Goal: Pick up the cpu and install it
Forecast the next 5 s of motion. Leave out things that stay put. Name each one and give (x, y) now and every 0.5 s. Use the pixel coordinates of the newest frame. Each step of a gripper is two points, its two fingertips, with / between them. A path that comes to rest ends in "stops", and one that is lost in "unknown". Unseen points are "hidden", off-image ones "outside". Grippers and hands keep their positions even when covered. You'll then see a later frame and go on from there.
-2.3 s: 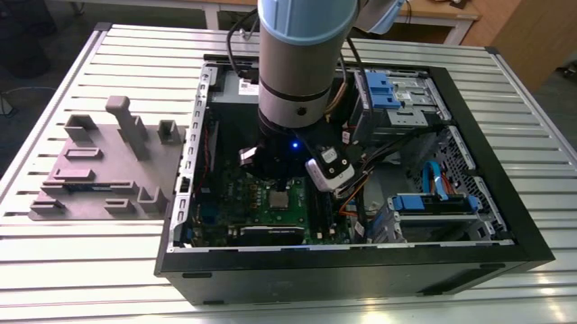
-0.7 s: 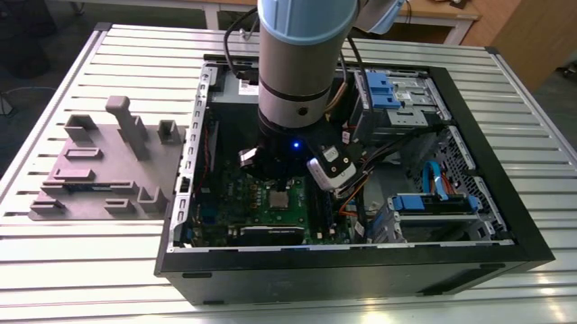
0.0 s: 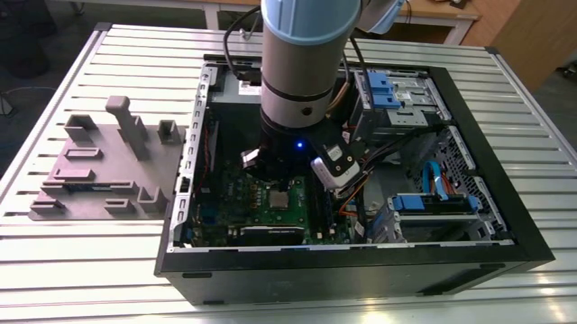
metal CPU socket load plate: (279, 184) (279, 184) (279, 183) (279, 180) (279, 177) (279, 174) stops
gripper: (285, 189)/(285, 189) (286, 189)/(285, 189) (286, 189)/(286, 189) (286, 189)/(286, 189) (293, 180)/(292, 181) (299, 174)/(298, 174) (297, 176)/(297, 176) (295, 177)/(295, 177) (297, 171)/(297, 171) (300, 165)/(300, 165) (301, 163)/(301, 163)

